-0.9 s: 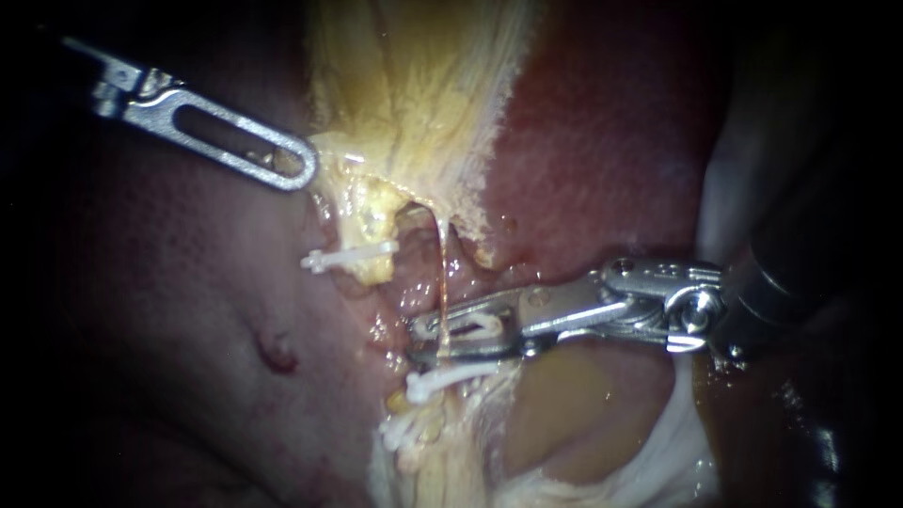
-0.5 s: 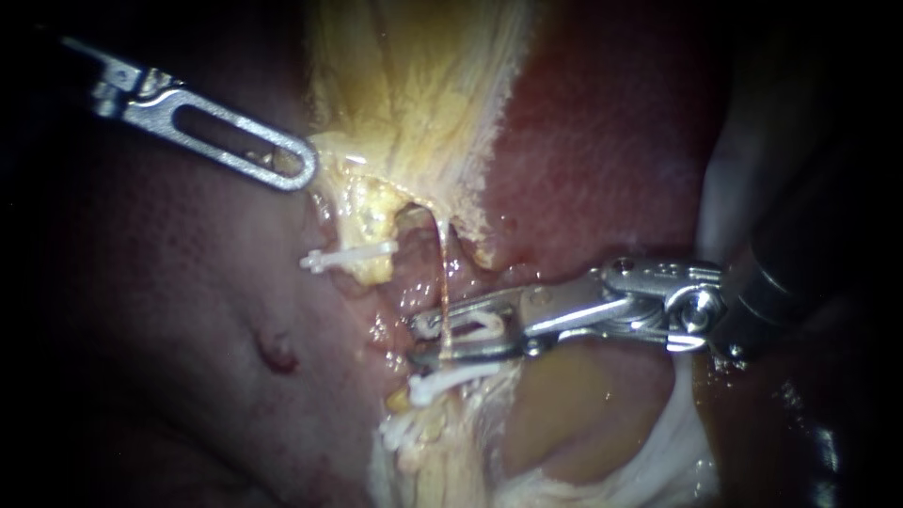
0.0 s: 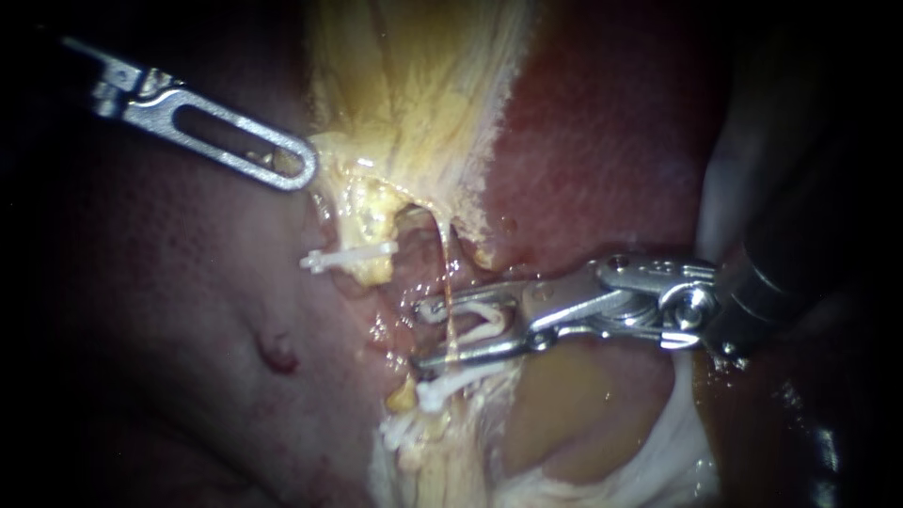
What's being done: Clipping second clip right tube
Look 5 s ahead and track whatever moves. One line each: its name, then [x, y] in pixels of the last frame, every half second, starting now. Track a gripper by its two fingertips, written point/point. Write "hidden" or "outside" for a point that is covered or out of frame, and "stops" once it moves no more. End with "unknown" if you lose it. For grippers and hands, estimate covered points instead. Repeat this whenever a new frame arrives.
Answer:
white V-shaped surgical clip: [464, 325] [467, 314] [476, 304] [515, 291] [543, 285] [515, 298] [487, 312] [463, 325] [448, 339] [442, 364] [456, 380]
white locked surgical clip: [461, 381] [459, 371] [458, 362] [454, 350] [454, 349] [454, 349] [454, 349] [454, 349] [454, 349] [453, 358] [461, 371]
right gripper: [418, 305]/[415, 365] [422, 292]/[420, 354] [433, 280]/[431, 342] [472, 268]/[472, 328] [499, 256]/[505, 323] [476, 269]/[475, 338] [453, 281]/[444, 353] [426, 293]/[422, 365] [409, 306]/[408, 380] [398, 329]/[402, 405] [409, 346]/[419, 422]

